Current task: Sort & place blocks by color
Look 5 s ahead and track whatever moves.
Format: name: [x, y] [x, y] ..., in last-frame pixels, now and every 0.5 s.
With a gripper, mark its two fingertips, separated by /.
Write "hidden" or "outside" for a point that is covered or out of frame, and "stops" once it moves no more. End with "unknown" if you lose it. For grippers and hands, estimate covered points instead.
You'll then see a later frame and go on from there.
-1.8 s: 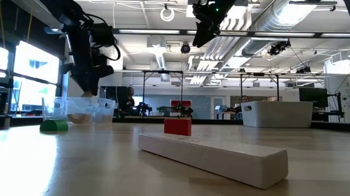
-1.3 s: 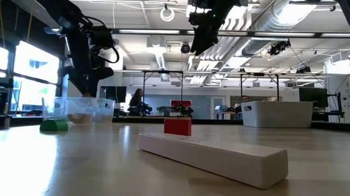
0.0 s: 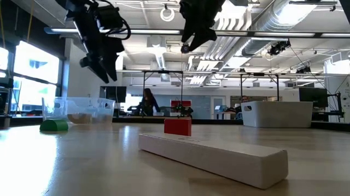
red rectangular block: [178, 127] [178, 127] [178, 127] [178, 127] [178, 127] [178, 127] [178, 127] [180, 127] [215, 117] [239, 101] [241, 84]
robot's left gripper: [107, 81]/[114, 80] [108, 74]/[113, 71] [101, 59]/[104, 53] [89, 63]/[92, 57] [85, 62]/[88, 56] stops
robot's right gripper: [183, 43]/[189, 51] [178, 18]/[183, 33] [179, 18]/[183, 35] [168, 52]/[174, 66] [168, 101]/[175, 106] [166, 117]/[173, 118] [174, 140]/[179, 135] [177, 141]/[180, 139] [216, 128]/[216, 125] [250, 113]/[247, 108] [245, 89]/[243, 85]

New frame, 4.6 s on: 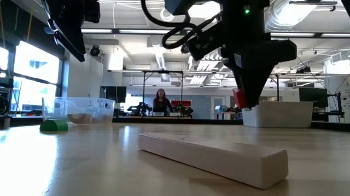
red rectangular block: [244, 98] [240, 81] [262, 83] [323, 64] hidden hidden hidden hidden hidden hidden hidden
robot's left gripper: [85, 61]/[87, 56] [85, 61]/[87, 56] [81, 63]/[83, 58] [82, 63]/[84, 58] [81, 63]/[85, 58] [80, 63]/[85, 57] [76, 62]/[82, 54] [76, 63]/[83, 54] [81, 62]/[76, 56] [83, 69]/[73, 65] [81, 82]/[69, 79]
robot's right gripper: [251, 107]/[247, 102] [244, 89]/[242, 85] [266, 91]/[263, 87] [325, 73]/[324, 73] outside outside outside outside outside outside/[334, 10] [271, 25]/[283, 33]

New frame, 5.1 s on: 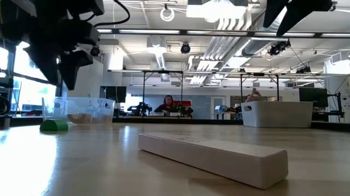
green half-round block: [54, 125] [54, 125] [54, 125] [54, 125] [54, 125] [120, 96] [157, 46] [187, 5] [187, 2] [186, 1] hidden
robot's left gripper: [76, 89]/[64, 86] [71, 96]/[59, 95] [69, 116]/[56, 119] [68, 128]/[55, 132] [62, 131]/[57, 131] [126, 104]/[126, 99] [178, 56]/[180, 47] [195, 10]/outside [191, 7]/outside outside outside
robot's right gripper: [266, 28]/[278, 36] [251, 35]/[262, 42] [248, 36]/[258, 43] [249, 36]/[258, 43] [249, 36]/[257, 43] [250, 37]/[256, 43] [246, 38]/[250, 44] [220, 22]/[218, 26] outside/[195, 2] outside outside

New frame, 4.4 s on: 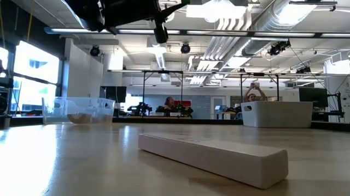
green half-round block: [186, 1] hidden hidden hidden hidden [196, 6] [209, 22] [230, 44] [249, 59] [263, 77] [267, 88]
robot's left gripper: [190, 2]/outside outside outside outside outside [194, 8]/outside [191, 21]/[191, 2] [182, 40]/[183, 25] [168, 69]/[173, 59] [160, 74]/[166, 68] [155, 73]/[162, 71]
robot's right gripper: outside outside outside outside outside outside/[190, 2] [202, 24]/[204, 26] [221, 47]/[227, 49] [241, 60]/[250, 60] [258, 78]/[266, 77] [261, 98]/[269, 97]

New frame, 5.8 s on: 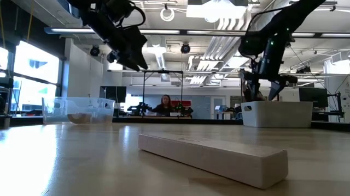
robot's left gripper: [139, 68]/[146, 67] [122, 71]/[131, 69] [120, 73]/[127, 72] [104, 82]/[111, 81] [84, 86]/[92, 86] [81, 86]/[91, 84] [80, 85]/[89, 83] [80, 85]/[90, 83] [80, 85]/[90, 83] [80, 85]/[90, 83] [75, 89]/[85, 87]
robot's right gripper: [253, 101]/[268, 102] [233, 84]/[248, 88] [202, 57]/[215, 67] [189, 17]/[201, 32] [194, 26]/[207, 41] [186, 36]/[204, 52] [183, 18]/[206, 43] outside/[185, 10] [157, 23]/[186, 51] [152, 49]/[184, 72] [142, 108]/[183, 124]

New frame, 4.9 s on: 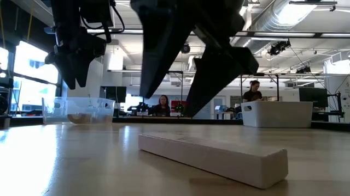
long natural wooden block: [213, 159] [229, 158] [245, 156] [246, 146] [236, 131] [209, 93] [191, 51] [185, 39] [179, 27] [172, 21] [158, 21]
robot's left gripper: [75, 89]/[85, 87] [75, 89]/[85, 87] [75, 89]/[85, 87] [75, 89]/[85, 87] [75, 89]/[84, 87] [88, 85]/[91, 76] [123, 67]/[123, 54] [155, 42]/[156, 29] [157, 40]/[161, 30] [159, 27]/[164, 17] [156, 29]/[163, 21]
robot's right gripper: [146, 99]/[185, 115] [147, 133]/[189, 141] [191, 164]/[218, 156] [205, 164]/[221, 158] [194, 140]/[203, 139] [172, 98]/[179, 99] [167, 53]/[173, 56] [170, 22]/[175, 26] [170, 16]/[175, 19] [168, 11]/[173, 15] [156, 10]/[161, 14]

